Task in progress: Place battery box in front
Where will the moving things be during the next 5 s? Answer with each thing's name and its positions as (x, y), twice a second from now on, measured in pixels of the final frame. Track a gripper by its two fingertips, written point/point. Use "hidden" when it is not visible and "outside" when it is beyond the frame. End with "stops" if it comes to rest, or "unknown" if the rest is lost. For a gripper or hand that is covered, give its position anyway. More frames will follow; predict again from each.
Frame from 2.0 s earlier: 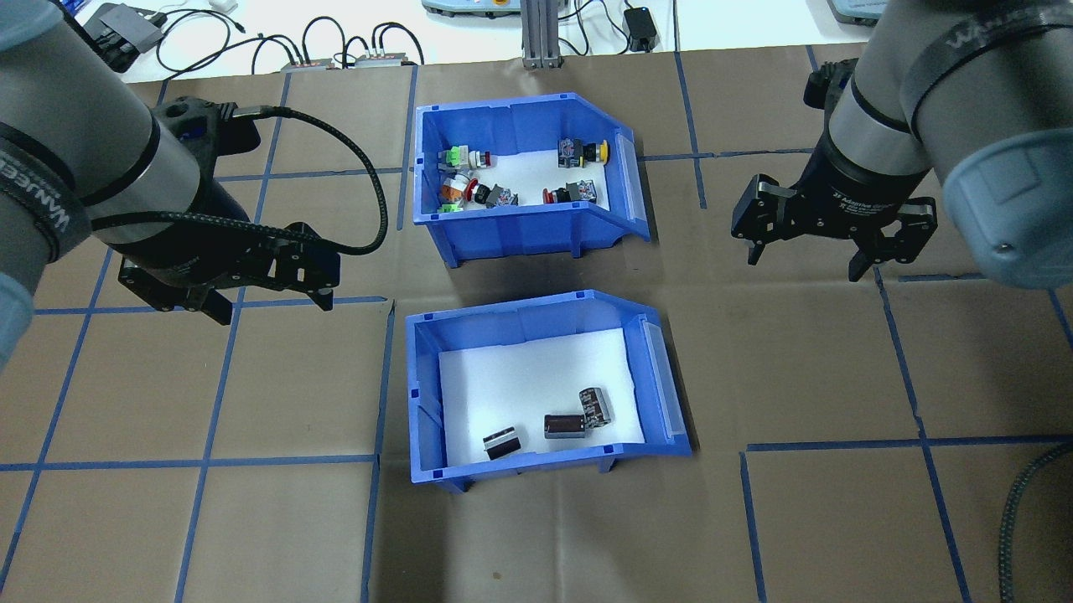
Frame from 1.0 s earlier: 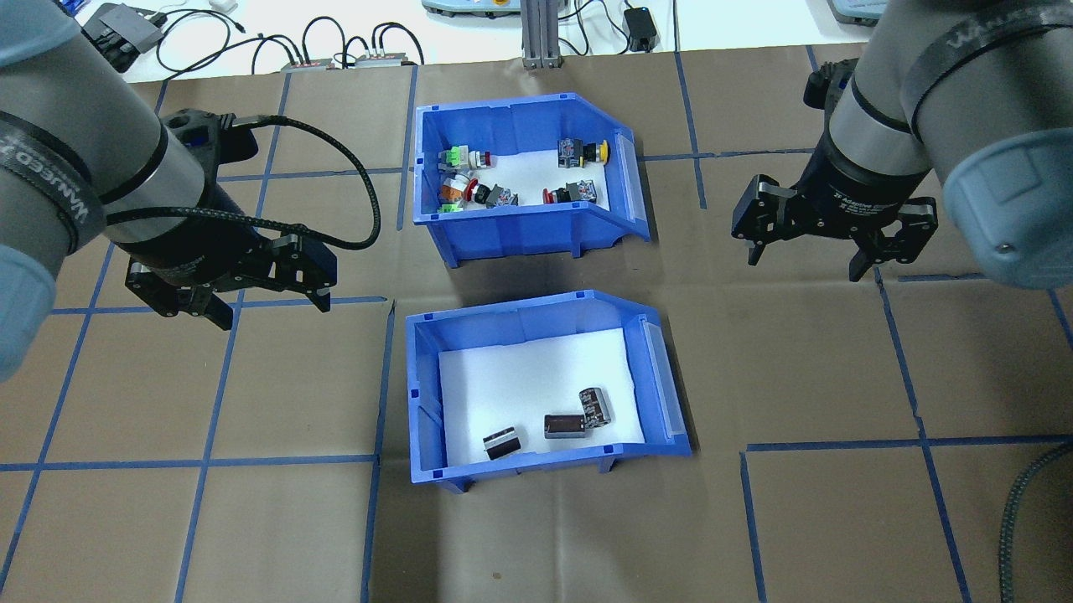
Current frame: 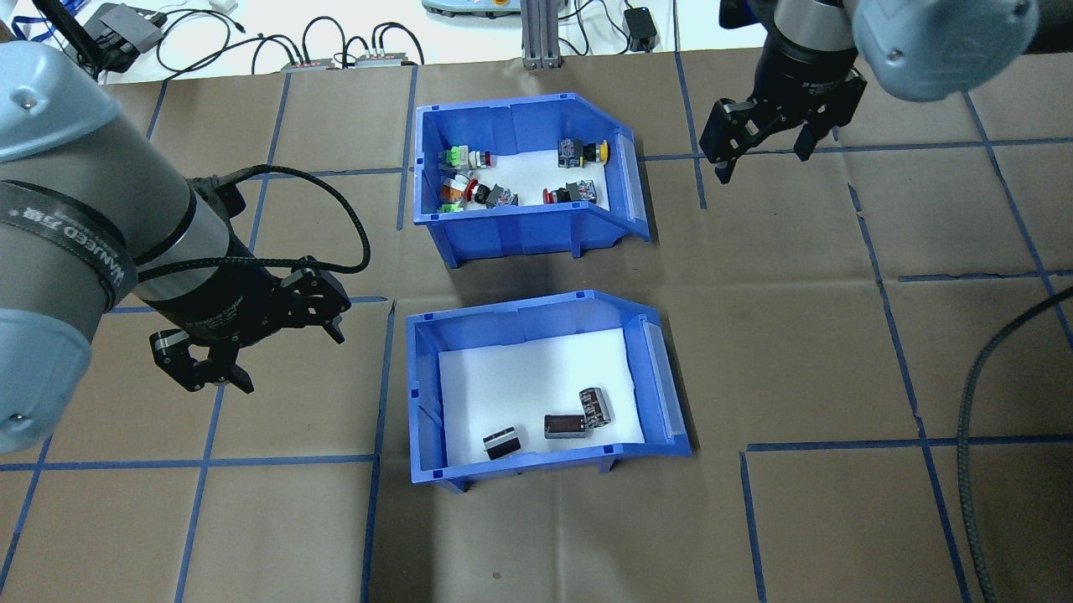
blue bin with black batteries: (545, 387) (545, 387) (545, 387) (545, 387) (545, 387) (545, 387) (545, 387) (545, 386) (541, 383) (515, 355) (473, 298)
blue bin with colored push buttons: (528, 178) (528, 178) (528, 178) (528, 178) (528, 178) (528, 178) (528, 178) (528, 177) (532, 166) (597, 123) (729, 86)
robot's left gripper: (250, 383)/(334, 338) (329, 467)/(371, 388) (431, 502)/(441, 419) (465, 506)/(466, 425) (486, 522)/(484, 442) (504, 529)/(503, 451) (529, 518)/(525, 461) (537, 477)/(537, 472) (550, 456)/(550, 456) (527, 439)/(527, 439) (483, 380)/(483, 380)
robot's right gripper: (722, 177)/(796, 157) (633, 152)/(684, 116) (518, 165)/(547, 116) (492, 198)/(498, 144) (504, 227)/(503, 174) (501, 237)/(501, 184) (506, 248)/(506, 206) (509, 230)/(509, 227) (509, 218)/(509, 218) (559, 150)/(559, 150) (703, 100)/(703, 100)

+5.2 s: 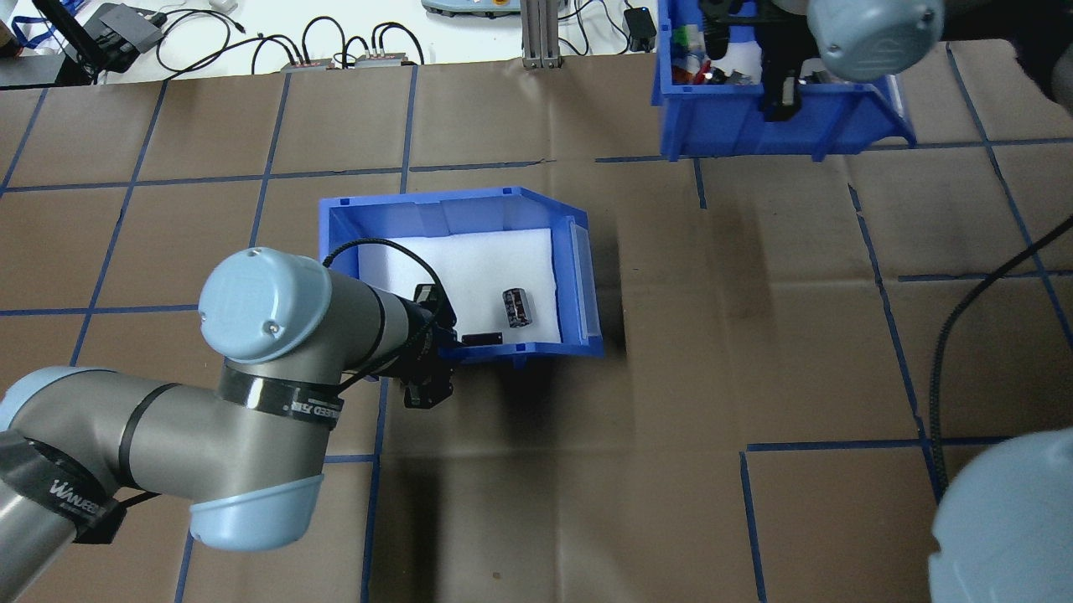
blue bin with black batteries: (458, 276) (431, 220) (470, 181) (531, 162) (559, 165) (560, 179) stops
blue bin with colored push buttons: (780, 72) (840, 137) (853, 185) (852, 202) (852, 203) (852, 203) (851, 205) (846, 247) (835, 305) (799, 336) (748, 357)
robot's left gripper: (461, 355)/(461, 355) (413, 279)/(413, 279) (465, 234)/(465, 234) (532, 213)/(532, 213) (551, 230)/(558, 186) (549, 241)/(560, 182) (518, 224)/(534, 158) (354, 251)/(415, 193) (231, 239)/(321, 232) (168, 239)/(261, 250) (175, 251)/(266, 264)
robot's right gripper: (764, 110)/(764, 110) (854, 182)/(854, 182) (864, 253)/(864, 253) (864, 261)/(864, 261) (865, 261)/(865, 261) (866, 261)/(866, 261) (867, 262)/(867, 262) (863, 297)/(863, 297) (848, 377)/(848, 377) (795, 410)/(795, 410) (741, 437)/(741, 437)

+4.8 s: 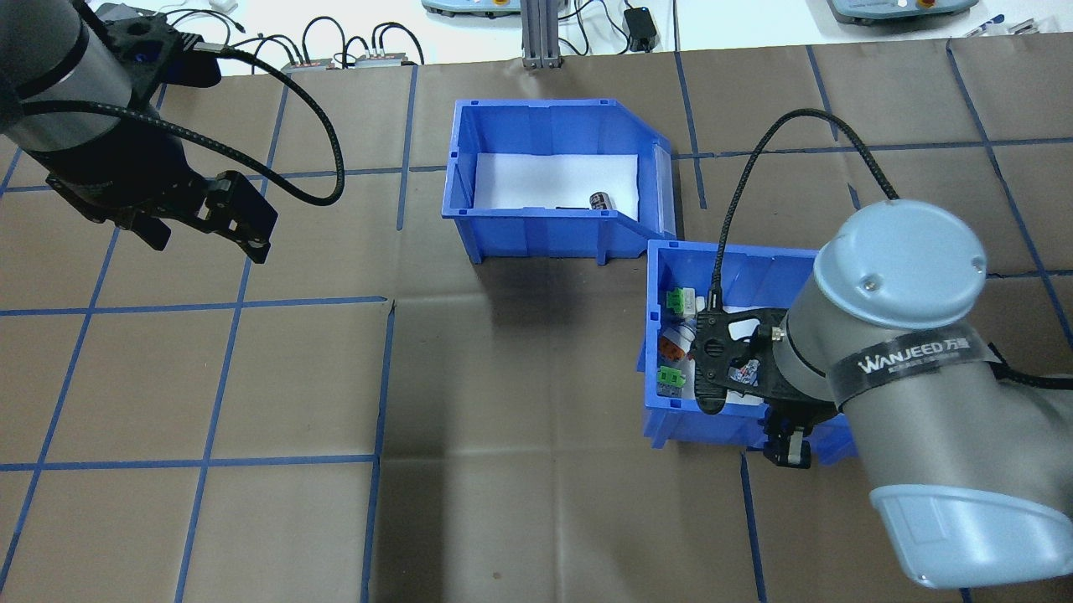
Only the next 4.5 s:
blue bin with colored push buttons: (778, 348) (714, 366) (634, 383) (609, 393) stops
robot's left gripper: (166, 242)/(258, 254) (188, 262)/(276, 277) (211, 264)/(295, 279) (216, 263)/(299, 277) (212, 262)/(296, 276) (212, 261)/(296, 275) (212, 260)/(296, 273) stops
robot's right gripper: (768, 423)/(768, 423) (699, 444)/(699, 444) (610, 466)/(610, 460) (593, 512)/(591, 432) (597, 505)/(597, 422) (671, 477)/(686, 392) (752, 355)/(816, 303) (759, 222)/(852, 229) (751, 195)/(844, 207) (749, 199)/(842, 210)

